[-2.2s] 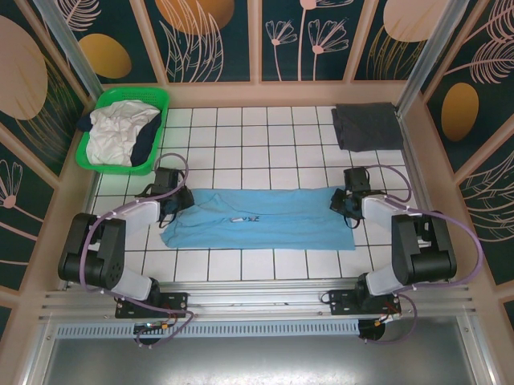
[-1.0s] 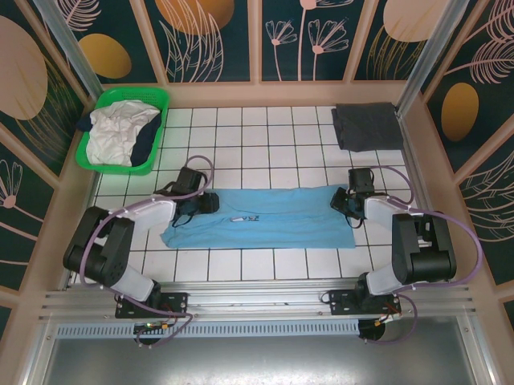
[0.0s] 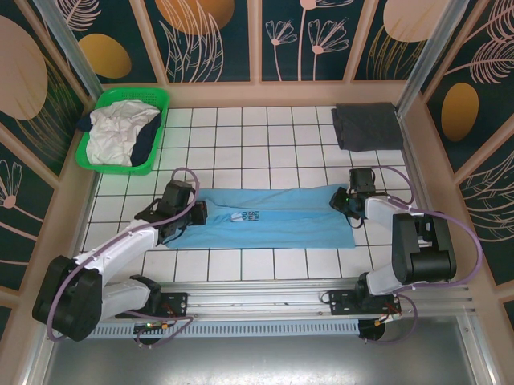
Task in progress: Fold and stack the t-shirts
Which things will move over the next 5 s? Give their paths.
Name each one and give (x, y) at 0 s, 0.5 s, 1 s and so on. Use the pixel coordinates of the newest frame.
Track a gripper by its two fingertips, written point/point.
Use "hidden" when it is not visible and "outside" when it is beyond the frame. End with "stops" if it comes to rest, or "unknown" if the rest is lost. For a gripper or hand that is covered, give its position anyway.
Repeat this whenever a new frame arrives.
robot's left gripper: (203, 210)/(203, 210) (197, 211)/(197, 211) (193, 213)/(193, 212) (193, 214)/(193, 214) (197, 219)/(205, 218) (199, 209)/(210, 207) (199, 214)/(210, 212) (202, 213)/(206, 212) (206, 195)/(215, 194) (206, 207)/(213, 207) (213, 211)/(213, 211)
robot's right gripper: (335, 202)/(339, 205) (330, 198)/(340, 204) (319, 211)/(330, 216) (321, 210)/(332, 215) (324, 195)/(334, 200) (303, 198)/(313, 202) (302, 198)/(313, 202) (303, 198)/(313, 203) (304, 199)/(314, 204) (306, 200)/(317, 204) (312, 199)/(322, 204)

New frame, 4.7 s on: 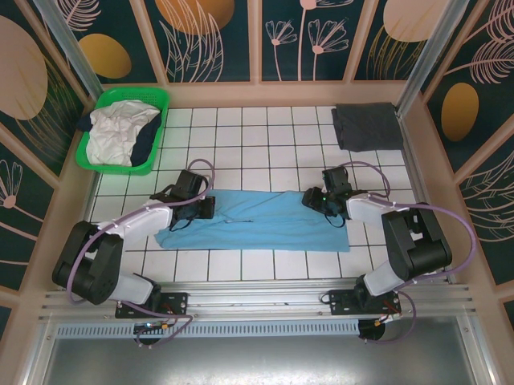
light blue t-shirt: (254, 221) (254, 221) (254, 221) (254, 221) (254, 221) (254, 221) (254, 220) (257, 215) (270, 196) stops
robot's left gripper: (211, 208)/(211, 208) (217, 216)/(217, 216) (214, 229)/(215, 229) (214, 189)/(228, 187) (197, 216)/(207, 214) (193, 234)/(200, 231) (186, 211)/(196, 207) (204, 204)/(210, 203) (235, 145)/(243, 143) (233, 133)/(247, 130) (236, 135)/(246, 132)
robot's right gripper: (307, 200)/(317, 204) (316, 198)/(326, 203) (320, 198)/(331, 203) (318, 195)/(328, 200) (315, 194)/(326, 199) (312, 195)/(323, 200) (310, 193)/(321, 199) (314, 194)/(326, 200) (305, 212)/(319, 218) (297, 198)/(315, 204) (281, 212)/(298, 216)

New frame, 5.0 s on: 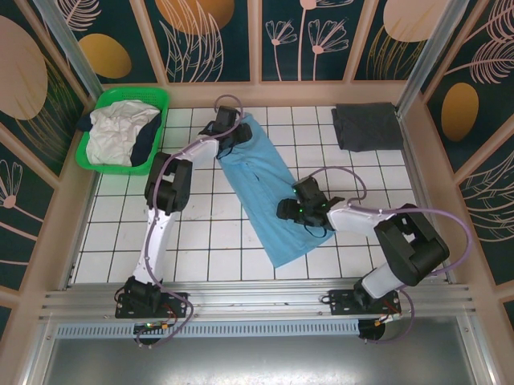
light blue t-shirt: (269, 193) (245, 193) (245, 195) (245, 195) (245, 195) (246, 193) (247, 190) (248, 175) (249, 164) stops
robot's left gripper: (236, 135)/(246, 132) (254, 129)/(265, 127) (223, 117)/(241, 114) (206, 211)/(221, 208) (202, 236)/(212, 233) (205, 248)/(213, 246) (215, 250)/(215, 250) (226, 206)/(226, 206) (224, 165)/(224, 164) (218, 160)/(225, 157) (210, 171)/(220, 168)
robot's right gripper: (282, 212)/(298, 216) (235, 217)/(253, 219) (262, 230)/(281, 232) (266, 256)/(282, 255) (273, 259)/(279, 259) (272, 256)/(275, 256) (268, 245)/(270, 245) (277, 207)/(279, 207) (272, 164)/(273, 164) (270, 160)/(277, 163) (268, 166)/(280, 169)

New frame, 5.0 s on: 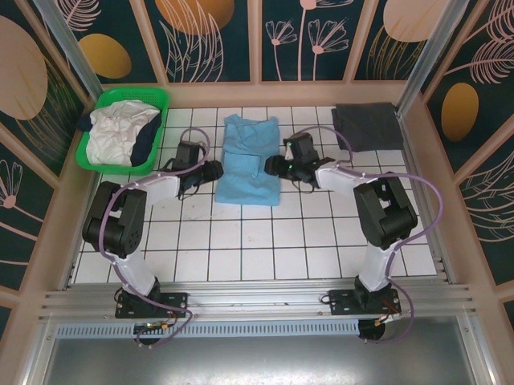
light blue t-shirt: (249, 162) (251, 168) (253, 174) (253, 175) (251, 177) (248, 181) stops
robot's left gripper: (210, 172)/(220, 169) (222, 197)/(224, 196) (216, 196)/(224, 195) (222, 203)/(225, 203) (219, 201)/(220, 201) (210, 204)/(217, 203) (209, 198)/(220, 196) (211, 211)/(219, 209) (217, 208)/(224, 207) (219, 209)/(222, 209) (220, 202)/(220, 202)
robot's right gripper: (268, 167)/(279, 170) (265, 200)/(276, 202) (276, 200)/(288, 202) (279, 199)/(290, 202) (279, 200)/(290, 202) (279, 201)/(288, 203) (281, 202)/(290, 204) (276, 204)/(283, 204) (271, 206)/(278, 206) (271, 203)/(280, 203) (276, 202)/(277, 202)

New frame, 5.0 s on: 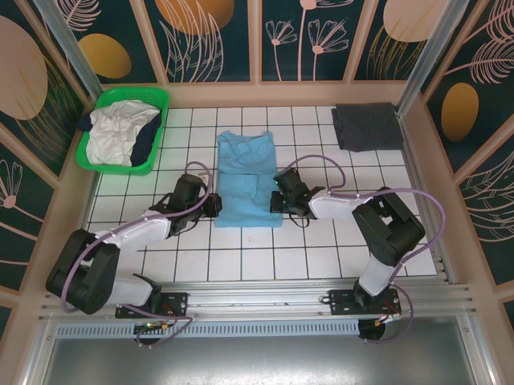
light blue t-shirt: (248, 181) (248, 181) (248, 180) (242, 187) (242, 188) (242, 188) (242, 188) (244, 197) (252, 197) (252, 193) (250, 192)
robot's left gripper: (220, 202)/(220, 202) (215, 213)/(222, 212) (218, 208)/(218, 208) (209, 219)/(212, 219) (210, 212)/(217, 210) (210, 209)/(210, 208) (207, 204)/(207, 203) (204, 217)/(205, 217) (206, 203)/(219, 201) (228, 171)/(237, 170) (226, 167)/(237, 166)
robot's right gripper: (276, 202)/(277, 202) (276, 201)/(276, 201) (276, 200)/(276, 200) (272, 203)/(272, 203) (270, 208)/(271, 208) (270, 208)/(271, 208) (271, 208)/(272, 208) (275, 220)/(275, 220) (286, 219)/(286, 219) (278, 218)/(294, 216) (253, 242)/(263, 223)

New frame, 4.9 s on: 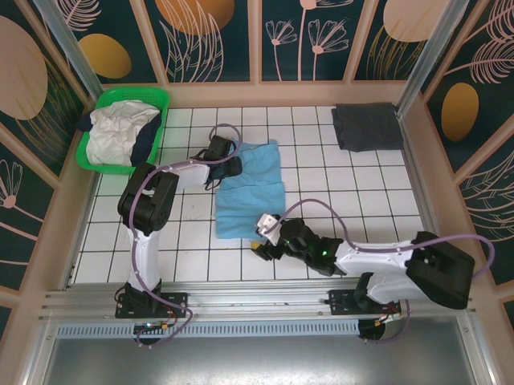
light blue t-shirt: (250, 192) (250, 192) (249, 191) (248, 191) (247, 191) (247, 188) (247, 184) (247, 181) (247, 183) (251, 186) (257, 190)
robot's left gripper: (226, 167)/(236, 166) (218, 170)/(232, 168) (203, 165)/(222, 163) (207, 167)/(225, 166) (194, 158)/(215, 157) (190, 159)/(211, 157) (193, 164)/(214, 163) (208, 158)/(226, 158) (224, 161)/(238, 161) (241, 150)/(255, 149) (213, 181)/(226, 178)
robot's right gripper: (254, 241)/(266, 222) (256, 239)/(260, 224) (255, 229)/(255, 229) (248, 221)/(248, 220) (253, 189)/(253, 189) (252, 161)/(252, 160) (252, 158)/(254, 153) (256, 159)/(263, 149) (268, 175)/(274, 171) (277, 182)/(294, 179) (277, 184)/(286, 184)

